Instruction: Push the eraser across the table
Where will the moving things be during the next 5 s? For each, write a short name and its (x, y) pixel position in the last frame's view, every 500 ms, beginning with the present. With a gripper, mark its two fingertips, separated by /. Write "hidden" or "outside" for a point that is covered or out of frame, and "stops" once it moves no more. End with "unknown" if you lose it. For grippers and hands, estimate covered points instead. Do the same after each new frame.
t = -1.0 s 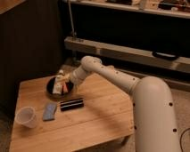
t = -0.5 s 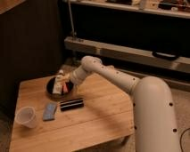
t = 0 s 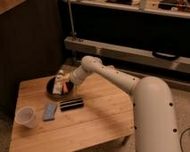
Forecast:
robot's right gripper: (73, 92)/(58, 82) (73, 92)/(58, 82) (73, 92)/(58, 82) (74, 92)/(58, 82) (85, 92)/(71, 82) (85, 90)/(80, 86) (75, 91)/(74, 91) (74, 92)/(73, 92) (68, 96)/(67, 96) (65, 98)/(64, 98) (76, 98)/(75, 97)

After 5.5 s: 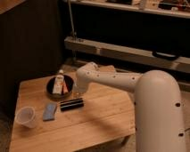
black eraser with white stripes: (72, 104) (72, 104) (72, 104) (72, 104) (72, 107) (73, 110) (73, 113) (73, 116) (73, 122) (74, 130) (75, 132)
robot's right gripper: (75, 96)/(74, 96) (75, 95)/(74, 95) (72, 96)/(71, 96) (70, 97)/(69, 97) (67, 101)/(66, 101) (69, 104)/(68, 104) (69, 107)/(68, 107) (70, 110)/(68, 110) (69, 116)/(68, 116) (69, 123)/(67, 123) (70, 127)/(69, 127)

